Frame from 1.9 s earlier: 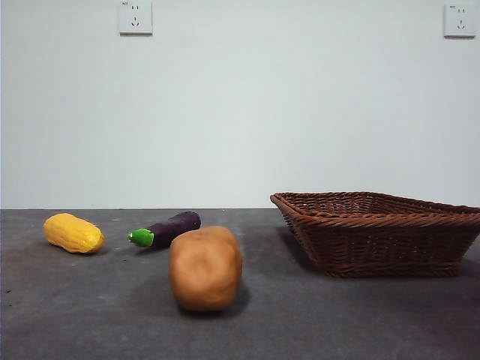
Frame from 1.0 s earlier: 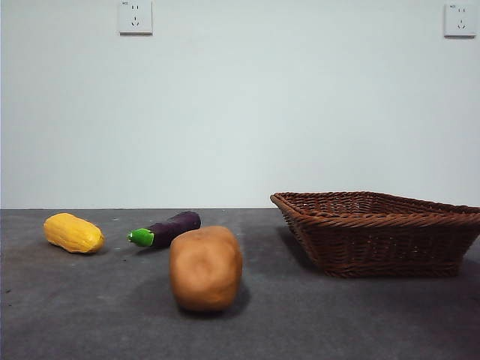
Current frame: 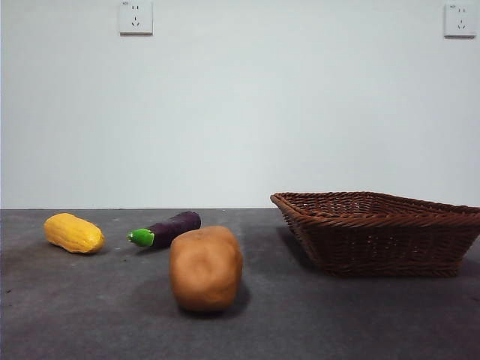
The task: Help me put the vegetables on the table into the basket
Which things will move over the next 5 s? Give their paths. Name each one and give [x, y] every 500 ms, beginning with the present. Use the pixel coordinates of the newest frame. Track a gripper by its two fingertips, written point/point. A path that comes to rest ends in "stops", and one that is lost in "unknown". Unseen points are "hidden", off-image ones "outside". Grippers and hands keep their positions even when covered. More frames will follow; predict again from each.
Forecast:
yellow corn cob: [73, 233] [73, 233] [73, 233] [73, 233] [73, 233] [73, 233] [73, 233] [73, 233] [67, 234] [117, 169] [246, 65]
brown wicker basket: [378, 233] [378, 233] [378, 233] [378, 233] [378, 233] [378, 228] [397, 123] [393, 64] [384, 43] [397, 59] [385, 109]
left gripper: outside [8, 121]/[11, 116] [19, 148]/[24, 143] [12, 158]/[19, 154] [63, 121]/[69, 116] [78, 126]/[85, 120] [11, 210]/[76, 182] [18, 226]/[91, 205] [35, 234]/[83, 220] [100, 173]/[123, 156] [230, 74]/[258, 50]
right gripper: outside outside [450, 110]/[473, 125] [406, 171]/[477, 197] [414, 201]/[444, 212] [417, 210]/[423, 213] [439, 97]/[445, 101] outside outside [465, 31]/[473, 34] [427, 76]/[435, 78]

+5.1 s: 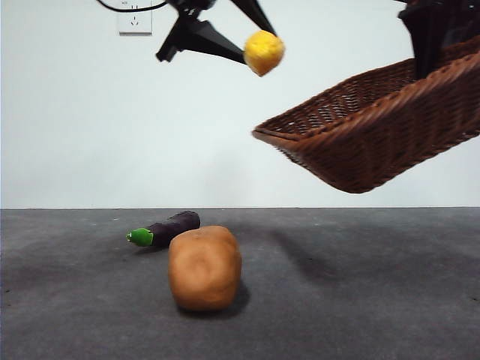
yellow corn cob: [263, 52] hidden [257, 117] [315, 129] [363, 134] [372, 137] [372, 137] [336, 118] hidden hidden [282, 120]
brown potato: [205, 268] [205, 268] [205, 268] [205, 268] [205, 268] [205, 268] [195, 268] [255, 51] [309, 18] [310, 47] [337, 96]
brown wicker basket: [383, 115] [324, 92] [345, 99] [391, 116] [419, 124] [421, 127] [420, 128] [402, 112] [358, 94] [338, 89] [365, 105]
left gripper: [247, 62]/[276, 37] [233, 90]/[264, 77] [212, 103]/[265, 68] [135, 40]/[141, 37] [126, 190]/[196, 166] [149, 263]/[245, 246] [164, 283]/[238, 280] [240, 84]/[298, 41] [285, 53]/[347, 16] [271, 71]/[364, 49] outside
right gripper: [421, 83]/[429, 85] [359, 59]/[368, 60] [374, 66]/[382, 69] [429, 84]/[437, 87] [473, 94]/[478, 96] [478, 93]/[478, 96] [478, 94]/[478, 97] [459, 78]/[467, 81] [400, 68]/[408, 70] [378, 59]/[387, 62] [403, 75]/[411, 77]

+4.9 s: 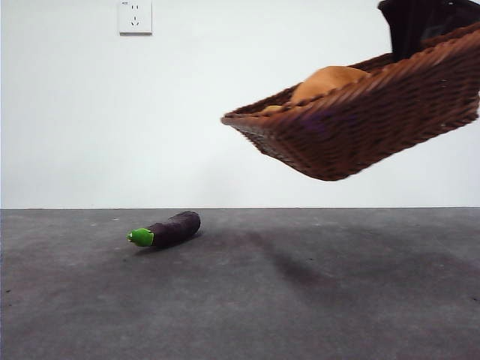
yellow corn cob: [277, 119] [314, 128] [315, 128] [316, 129] [317, 129] [310, 126] hidden hidden hidden [311, 204] [309, 209]
brown potato: [333, 94] [368, 106] [370, 105] [372, 104] [372, 103] [360, 106] [304, 59] [265, 31] [295, 63] [333, 171] [346, 216]
purple eggplant with green stem: [166, 230] [166, 230] [166, 230] [166, 230] [166, 230] [200, 103] [239, 12] hidden hidden [334, 193] hidden
brown wicker basket: [362, 103] [385, 115] [385, 115] [386, 115] [386, 115] [384, 113] [347, 75] [305, 59] [337, 82] [366, 177] [376, 225]
left gripper: outside [120, 153]/[177, 148] [144, 217]/[197, 211] [146, 223]/[195, 217] [149, 235]/[187, 236] [190, 112]/[220, 102] [248, 34]/[261, 14] [237, 52]/[277, 33] outside outside outside
right gripper: [399, 74]/[407, 76] [431, 83]/[438, 85] [432, 83]/[439, 85] [434, 83]/[442, 85] [434, 83]/[442, 85] [427, 80]/[435, 83] [401, 50]/[410, 52] [368, 32]/[377, 34] [380, 51]/[389, 53] [401, 157]/[408, 160] [411, 209]/[419, 212]

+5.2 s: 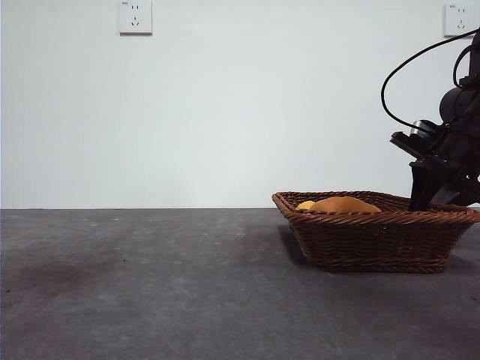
right gripper: [412, 215]/[420, 218] [433, 77]/[476, 90] outside outside outside [465, 38]/[470, 38] [463, 35]/[468, 36] [461, 32]/[466, 32] [467, 27]/[472, 28] outside outside

